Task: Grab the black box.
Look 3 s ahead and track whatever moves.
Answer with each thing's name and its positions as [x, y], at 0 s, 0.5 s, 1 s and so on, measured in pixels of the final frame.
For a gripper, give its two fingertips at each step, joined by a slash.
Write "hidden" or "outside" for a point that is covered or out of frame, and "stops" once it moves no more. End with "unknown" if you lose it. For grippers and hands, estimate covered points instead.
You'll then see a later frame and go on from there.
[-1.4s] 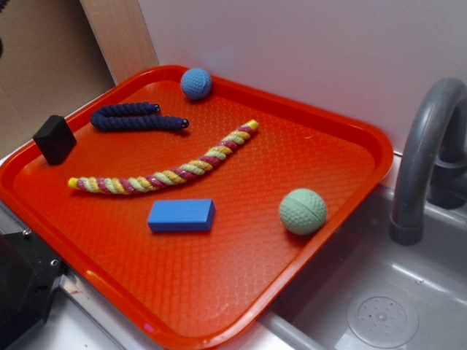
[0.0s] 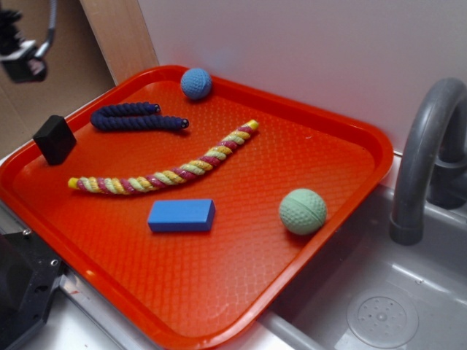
black box: [55, 139] [57, 138] [58, 137] [64, 136] [57, 107] [34, 50] hidden
robot's right gripper: outside/[23, 75] outside/[2, 107] [18, 130]/[60, 128] [61, 142]/[93, 144] [56, 119]/[81, 123] [8, 46]/[29, 49] outside

